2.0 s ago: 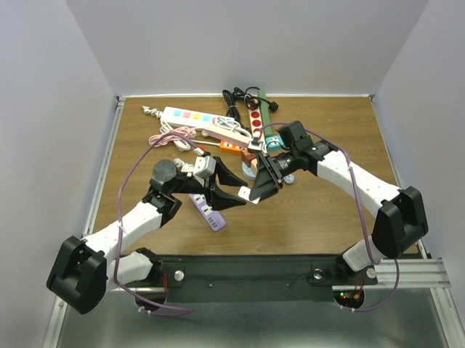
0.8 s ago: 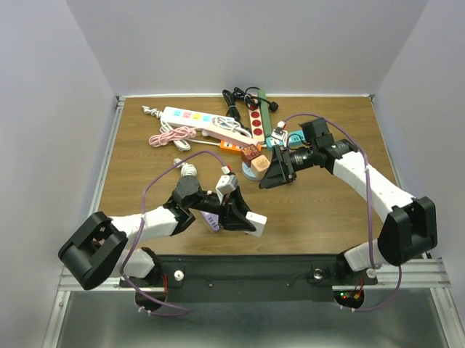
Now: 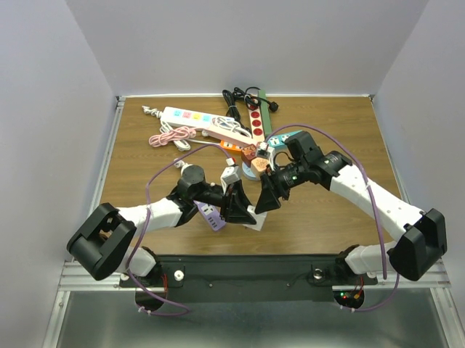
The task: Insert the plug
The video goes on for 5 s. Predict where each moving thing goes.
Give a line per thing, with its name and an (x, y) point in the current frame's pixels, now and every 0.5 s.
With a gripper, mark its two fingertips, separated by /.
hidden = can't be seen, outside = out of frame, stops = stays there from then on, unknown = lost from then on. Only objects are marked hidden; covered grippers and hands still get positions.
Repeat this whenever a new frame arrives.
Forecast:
white cube plug adapter: (255, 219) (254, 219) (253, 217) (257, 210) (258, 194) (259, 191) (260, 192) (262, 192) (260, 193) (255, 192) (263, 195)
purple power strip: (207, 210) (207, 210) (207, 210) (207, 210) (207, 210) (207, 210) (208, 209) (214, 208) (225, 212) (230, 212) (230, 212)
robot's left gripper: (258, 215)/(256, 221) (257, 215)/(256, 222) (257, 213)/(256, 220) (252, 194)/(253, 210) (210, 174)/(229, 178) (185, 202)/(204, 193) (191, 202)/(211, 195) (217, 190)/(225, 191) (225, 192)/(241, 197) (214, 186)/(232, 189) (218, 207)/(238, 212)
robot's right gripper: (254, 212)/(259, 204) (257, 221)/(261, 213) (257, 218)/(259, 213) (259, 212)/(262, 207) (260, 198)/(265, 193) (259, 194)/(265, 190) (259, 194)/(265, 190) (262, 196)/(268, 193) (260, 197)/(266, 193) (256, 196)/(261, 192) (264, 200)/(269, 196)

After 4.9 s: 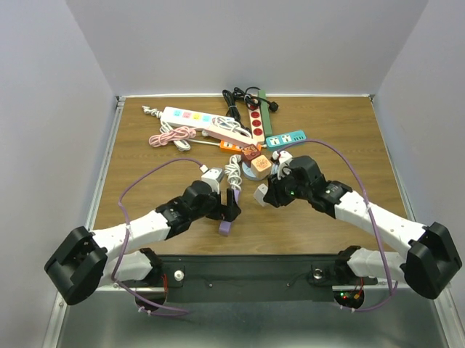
white cube plug adapter: (262, 194) (264, 196) (263, 199) (259, 202) (259, 201) (260, 199) (262, 200) (263, 203) (260, 204) (255, 203) (249, 195)
purple power strip: (230, 212) (229, 212) (228, 211) (227, 211) (227, 211) (227, 211) (227, 211) (227, 211) (227, 208) (228, 205) (231, 201)
robot's left gripper: (220, 205)/(240, 210) (218, 208)/(236, 212) (222, 211)/(231, 213) (210, 212)/(233, 215) (200, 198)/(221, 194) (213, 194)/(227, 194) (223, 202)/(236, 205) (224, 207)/(237, 210) (227, 209)/(236, 211) (224, 203)/(232, 203) (228, 202)/(234, 200)
robot's right gripper: (263, 199)/(268, 195) (266, 203)/(272, 199) (264, 203)/(269, 199) (260, 205)/(265, 201) (260, 203)/(265, 200) (259, 202)/(265, 198) (263, 206)/(268, 202) (264, 207)/(269, 204) (263, 209)/(268, 206) (254, 204)/(259, 200) (247, 193)/(251, 188)

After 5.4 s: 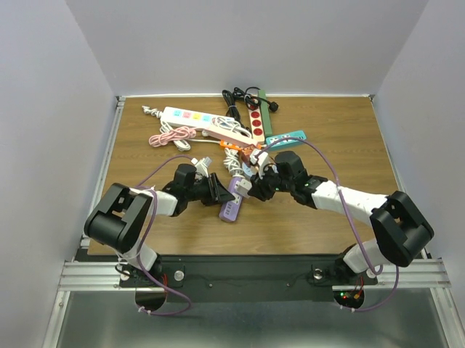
white cube plug adapter: (244, 189) (254, 181) (253, 182) (250, 186) (248, 185) (246, 182) (249, 182) (250, 182) (249, 185) stops

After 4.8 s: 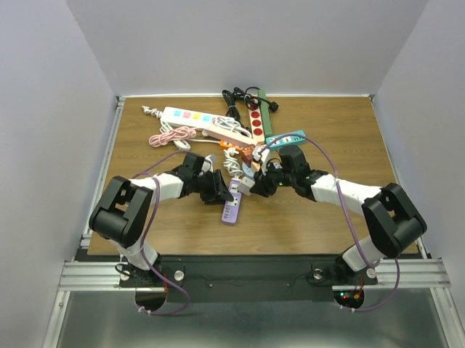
white cube plug adapter: (247, 186) (245, 186) (243, 185) (242, 185) (242, 187) (243, 187) (242, 186) (243, 181) (246, 173) (251, 170) (258, 173)
robot's left gripper: (224, 203)/(231, 200) (224, 203)/(232, 200) (224, 201)/(231, 199) (223, 200)/(232, 199) (222, 193)/(235, 192) (227, 191)/(234, 191) (229, 191)/(234, 191) (225, 189)/(236, 190) (225, 186)/(241, 190) (228, 196)/(246, 201) (232, 199)/(247, 204)
robot's right gripper: (249, 191)/(252, 184) (247, 191)/(250, 185) (247, 189)/(251, 182) (246, 189)/(250, 182) (251, 192)/(255, 186) (251, 191)/(255, 185) (251, 189)/(254, 183) (253, 183)/(256, 176) (254, 182)/(258, 175) (260, 174)/(264, 167) (266, 177)/(270, 171)

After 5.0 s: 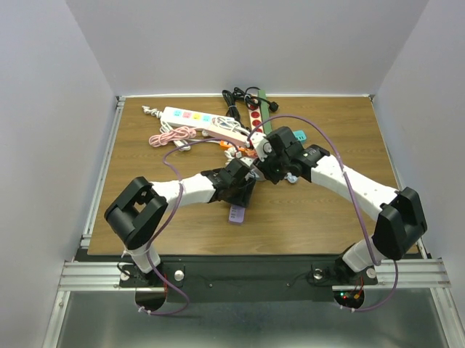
white cube plug adapter: (258, 173) (257, 173) (257, 174) (249, 179) (234, 186) (235, 191) stops
purple power strip: (239, 202) (232, 203) (223, 203) stops
robot's left gripper: (233, 198)/(247, 204) (218, 206)/(235, 213) (203, 212)/(225, 219) (205, 196)/(229, 198) (190, 197)/(213, 194) (190, 195)/(212, 191) (194, 193)/(216, 190) (196, 193)/(218, 190) (197, 194)/(218, 191) (201, 193)/(221, 191) (205, 192)/(225, 187)
robot's right gripper: (265, 177)/(270, 171) (264, 179)/(269, 172) (264, 182)/(269, 175) (256, 190)/(260, 183) (241, 192)/(244, 185) (241, 197)/(244, 190) stops

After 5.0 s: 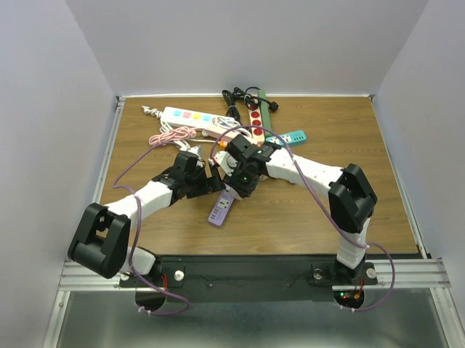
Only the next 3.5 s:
white cube plug adapter: (234, 191) (229, 190) (227, 190) (228, 190) (228, 190) (230, 191) (238, 194) (244, 196)
robot's left gripper: (205, 192)/(225, 187) (203, 197)/(222, 193) (215, 194)/(219, 192) (217, 188)/(217, 188) (217, 188)/(217, 188) (212, 190)/(214, 190) (181, 158)/(201, 151) (168, 147)/(191, 139)
robot's right gripper: (241, 197)/(244, 190) (236, 196)/(239, 189) (233, 195)/(236, 188) (232, 196)/(235, 189) (231, 195)/(235, 188) (223, 184)/(239, 165) (282, 152)/(308, 148) (332, 141)/(358, 149)

